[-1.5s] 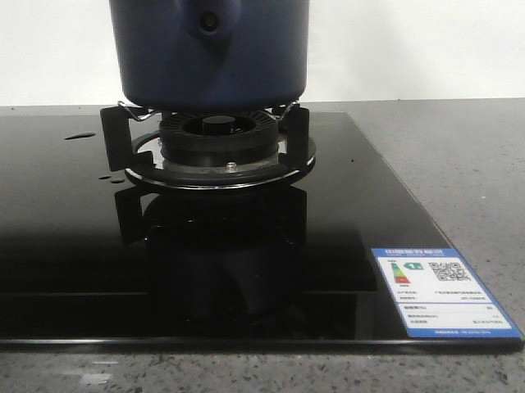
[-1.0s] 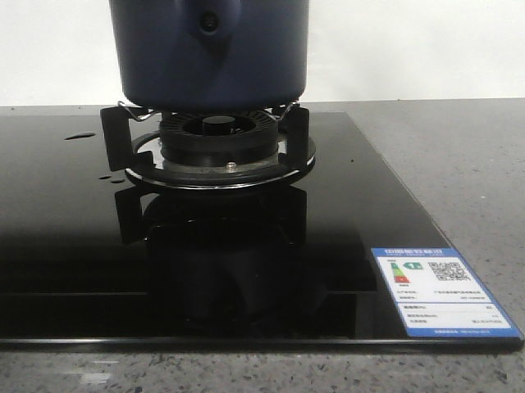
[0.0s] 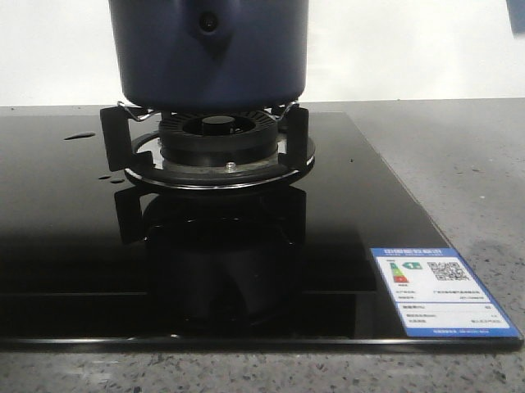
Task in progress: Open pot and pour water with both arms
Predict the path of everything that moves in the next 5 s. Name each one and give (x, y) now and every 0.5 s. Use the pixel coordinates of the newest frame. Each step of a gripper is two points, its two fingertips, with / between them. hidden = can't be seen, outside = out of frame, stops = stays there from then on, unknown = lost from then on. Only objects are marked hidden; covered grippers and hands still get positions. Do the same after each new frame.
light blue ribbed cup: (518, 15) (513, 74) (512, 93) (514, 84) (515, 75) (500, 89) (485, 103) (479, 109) stops
right gripper: outside (522, 90)/(523, 80) (521, 77)/(523, 69) (520, 56)/(523, 49) (519, 35)/(523, 29) (487, 46)/(500, 40) (456, 58)/(476, 51) outside outside outside outside

